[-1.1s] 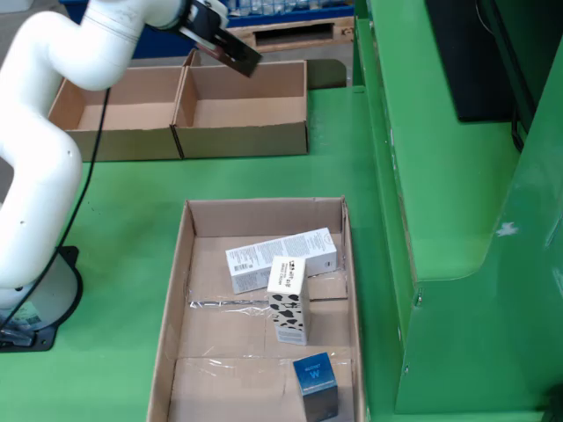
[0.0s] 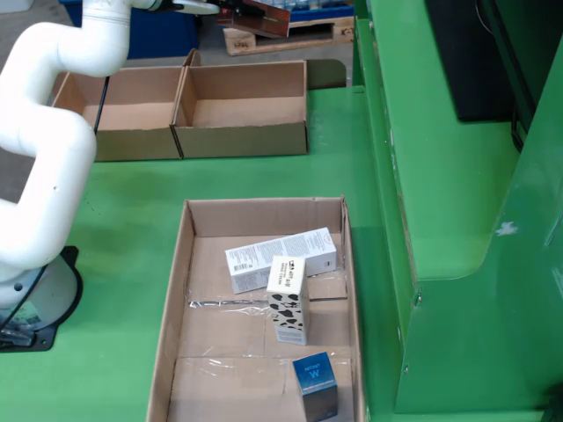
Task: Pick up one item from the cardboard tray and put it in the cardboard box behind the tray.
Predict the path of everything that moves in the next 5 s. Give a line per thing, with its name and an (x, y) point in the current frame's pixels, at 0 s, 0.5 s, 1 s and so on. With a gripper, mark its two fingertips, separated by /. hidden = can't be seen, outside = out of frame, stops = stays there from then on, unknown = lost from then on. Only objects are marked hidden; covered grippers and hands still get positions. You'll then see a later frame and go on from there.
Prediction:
dark pink cosmetic box: (254, 18) (267, 19) (267, 19) (267, 19) (272, 35) (275, 65) (272, 69) (274, 72) (274, 72) (274, 72) (289, 95)
robot's right gripper: (240, 19)/(259, 18) (252, 20)/(268, 18) (252, 20)/(268, 18) (251, 20)/(268, 18) (264, 43)/(280, 42) (264, 70)/(280, 69) (260, 73)/(275, 71) (261, 74)/(276, 72) (261, 74)/(277, 73) (252, 74)/(279, 71) (241, 71)/(279, 67)

